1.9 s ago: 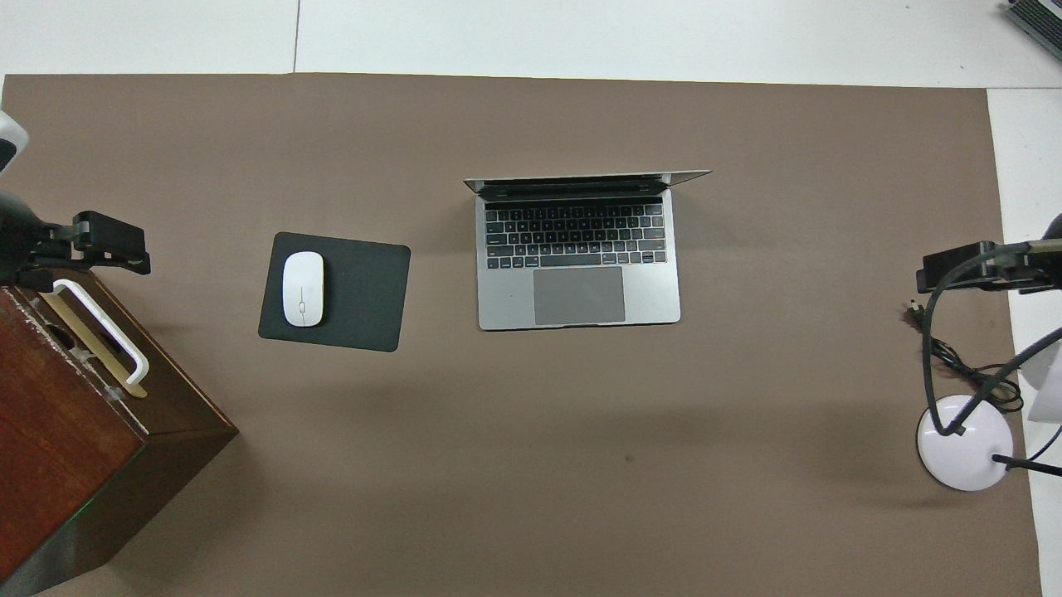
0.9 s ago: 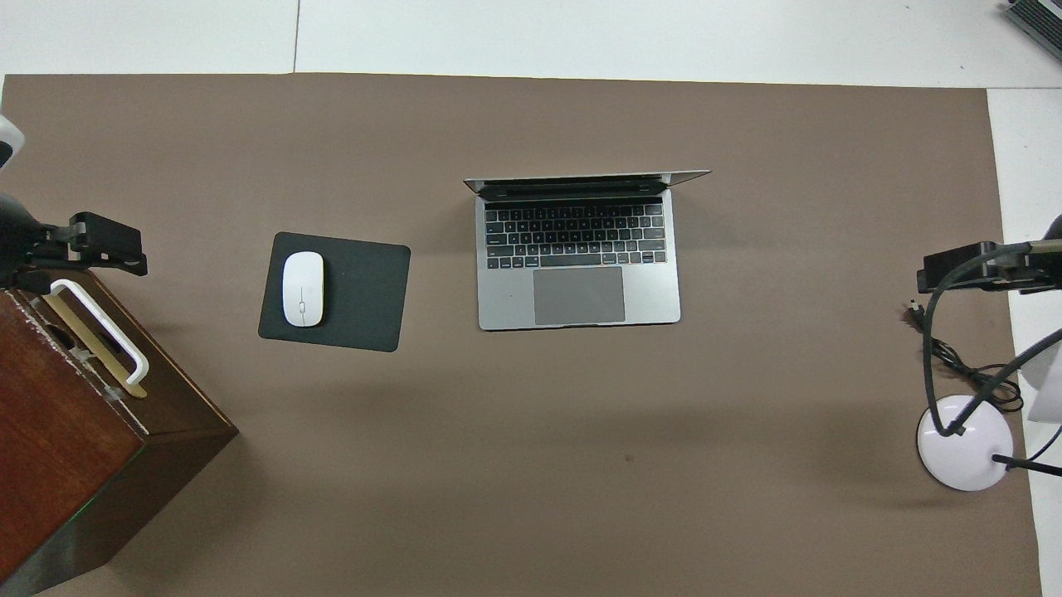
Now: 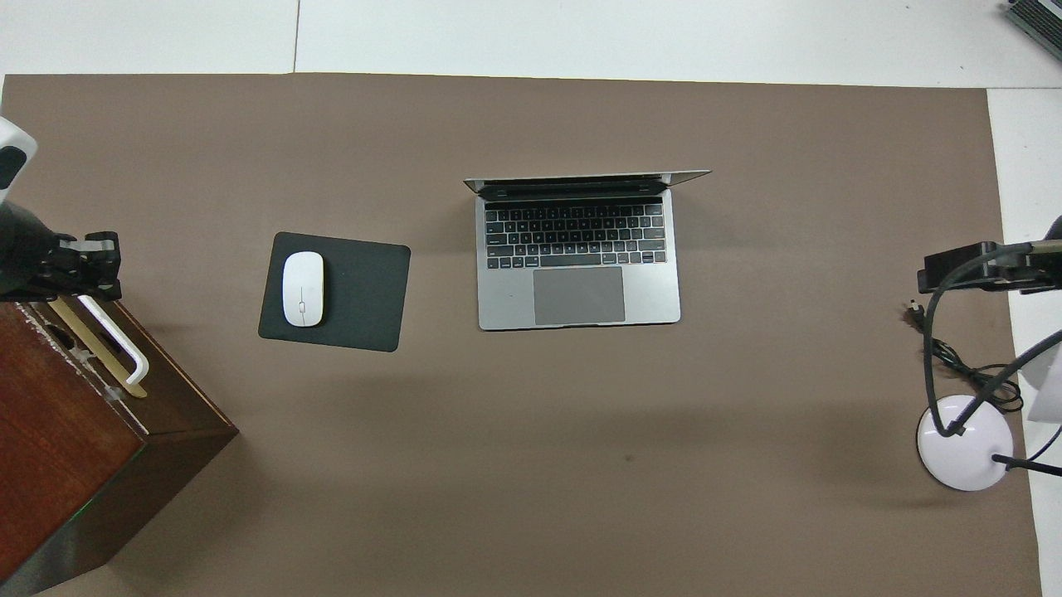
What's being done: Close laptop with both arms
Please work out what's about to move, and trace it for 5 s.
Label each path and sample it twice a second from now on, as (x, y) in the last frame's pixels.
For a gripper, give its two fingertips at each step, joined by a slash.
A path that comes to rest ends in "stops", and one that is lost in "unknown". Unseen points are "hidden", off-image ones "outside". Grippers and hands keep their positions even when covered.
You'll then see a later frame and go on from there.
robot's left gripper: (111, 288)/(109, 289) (151, 297)/(150, 297) (188, 294)/(187, 295) (230, 279)/(230, 279) (279, 284)/(279, 285) (354, 296)/(355, 297) (423, 318)/(423, 318) (447, 312)/(447, 312) (485, 303)/(485, 303) (493, 301)/(493, 302) (496, 304)/(497, 304)
robot's right gripper: (1022, 282)/(926, 281) (1023, 282)/(926, 281) (1023, 282)/(926, 281) (1024, 282)/(927, 281) (1033, 283)/(934, 282) (1034, 281)/(936, 285) (1029, 282)/(938, 286) (983, 285)/(961, 286) (951, 275)/(950, 275) (889, 252)/(888, 252) (818, 234)/(817, 234)

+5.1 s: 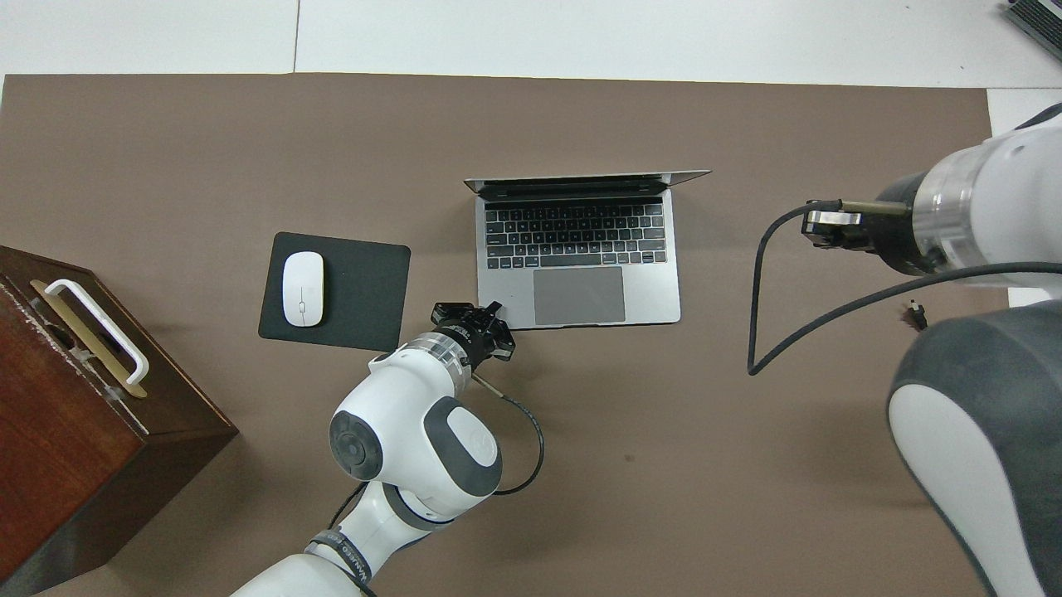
robot's right gripper: (802, 227)/(801, 227) (745, 211)/(745, 211) (700, 205)/(699, 204) (662, 191)/(661, 191) (632, 170)/(632, 170) (615, 156)/(614, 156) (608, 144)/(607, 144) (602, 142)/(601, 142) (599, 141)/(599, 141) (596, 144)/(595, 144) (585, 164)/(584, 164)

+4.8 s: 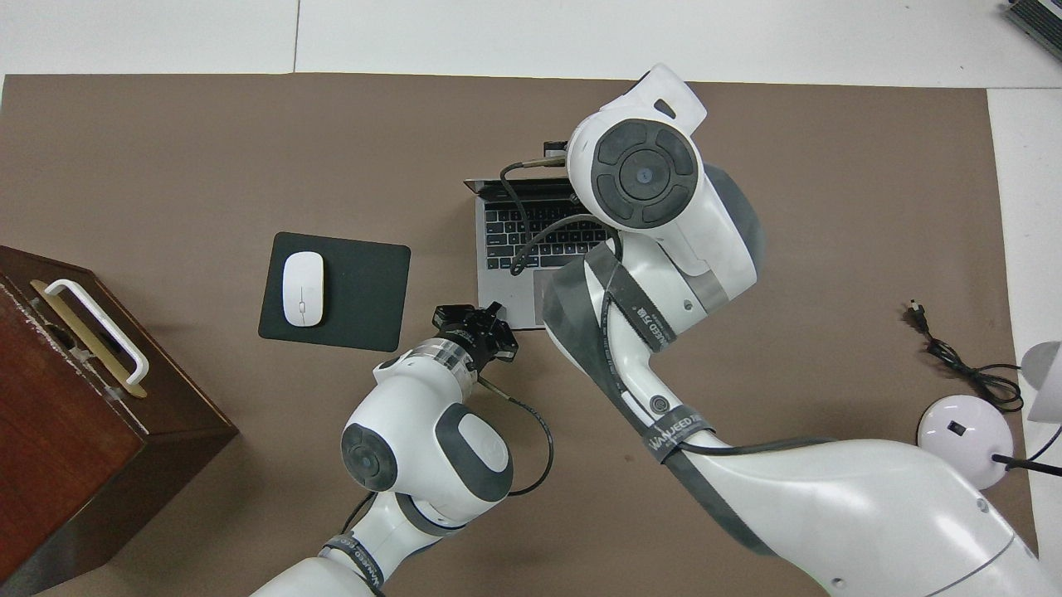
robot's right gripper: (593, 150)/(593, 150) (579, 172)/(578, 172) (576, 183)/(575, 183) (577, 191)/(576, 191) (576, 201)/(575, 201) (574, 214)/(573, 214) (576, 219)/(575, 219) (574, 226)/(574, 226) (575, 230)/(574, 230) (576, 238)/(576, 238) (575, 247)/(575, 247)

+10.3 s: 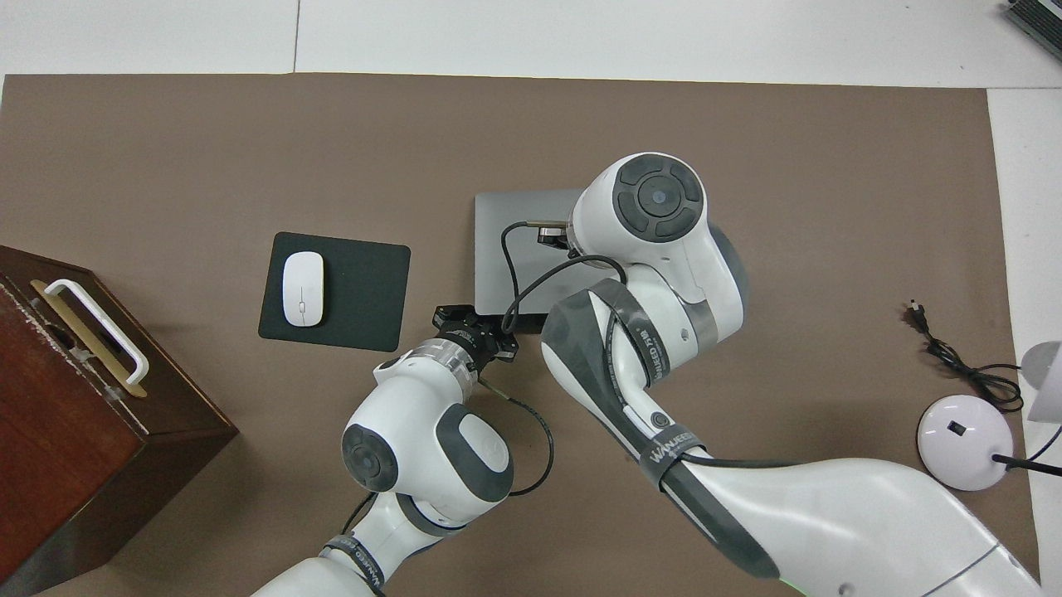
robot's left gripper: (496, 304)/(497, 305) (496, 304)/(497, 305) (497, 307)/(498, 307) (502, 320)/(503, 320) (500, 337)/(501, 338) (492, 343)/(493, 344) (476, 319)/(476, 319) (448, 292)/(448, 292) (372, 252)/(373, 252) (299, 192)/(300, 192) (252, 153)/(252, 154)
robot's right gripper: (578, 245)/(578, 245) (585, 232)/(584, 232) (607, 222)/(606, 222) (686, 209)/(685, 209) (764, 219)/(763, 219) (820, 223)/(820, 223) (880, 235)/(879, 235) (899, 240)/(898, 240) (953, 241)/(891, 240) (1011, 244)/(915, 241) (1018, 246)/(922, 242)

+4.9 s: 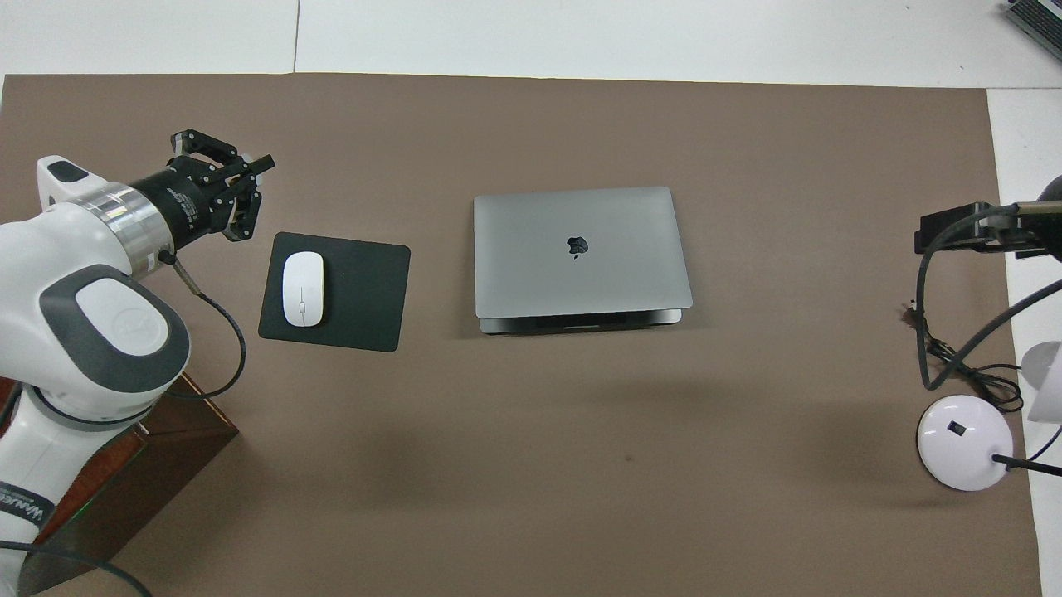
robot's left gripper: (264, 156)/(264, 157) (189, 164)/(188, 164) (145, 213)/(145, 213) (89, 297)/(88, 297) (20, 365)/(14, 367) (46, 334)/outside (78, 282)/outside (93, 276)/(3, 298) (102, 275)/(13, 296) stops
robot's right gripper: (1018, 246)/(923, 242) (1020, 244)/(924, 244) (1022, 244)/(926, 244) (1024, 244)/(927, 244) (1030, 245)/(933, 244) (1022, 244)/(925, 245) (1007, 245)/(915, 245) (998, 246)/(907, 244) (996, 253)/(905, 252) stops

